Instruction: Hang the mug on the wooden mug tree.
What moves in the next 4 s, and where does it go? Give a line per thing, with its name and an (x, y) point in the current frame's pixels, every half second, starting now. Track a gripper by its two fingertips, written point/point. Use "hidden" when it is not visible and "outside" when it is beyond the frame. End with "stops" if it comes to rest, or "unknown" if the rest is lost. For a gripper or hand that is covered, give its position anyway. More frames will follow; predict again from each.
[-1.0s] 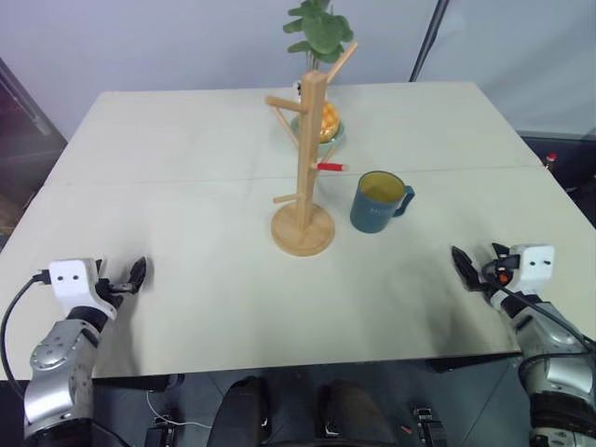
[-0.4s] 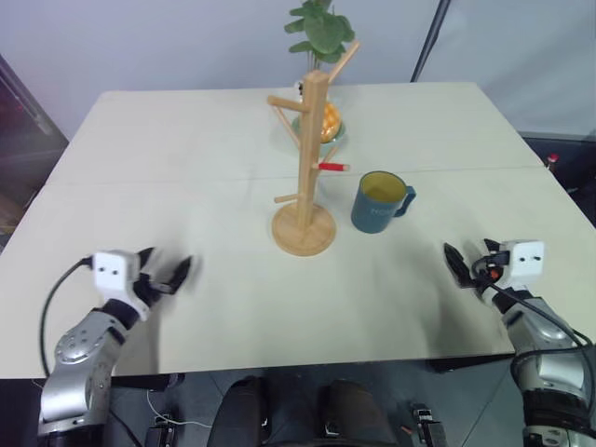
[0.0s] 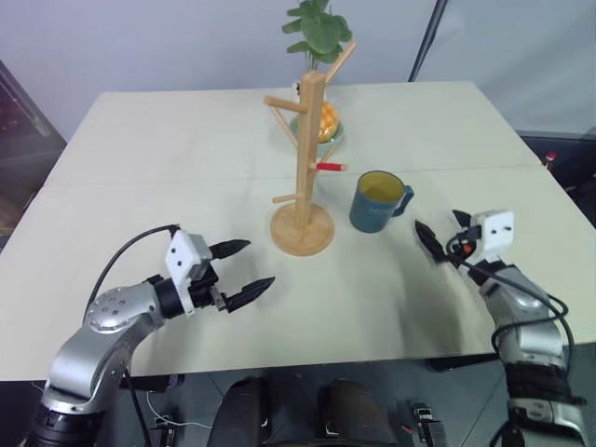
blue mug with yellow interior: (379, 202) (379, 202) (372, 200) (369, 201) (364, 200) (347, 200) (330, 198) (330, 199) (322, 203)
left gripper: (275, 277)/(250, 242) (280, 277)/(256, 241) (280, 275)/(256, 238) (278, 266)/(254, 230) (274, 255)/(250, 219) (268, 239)/(244, 201) (266, 239)/(241, 201) (254, 235)/(227, 202) (207, 218)/(171, 207)
right gripper: (415, 220)/(452, 210) (398, 205)/(432, 192) (387, 206)/(413, 193) (388, 192)/(397, 182) (383, 177)/(389, 168) (364, 166)/(368, 157) (342, 163)/(347, 150) (349, 174)/(365, 140) (399, 180)/(424, 167)

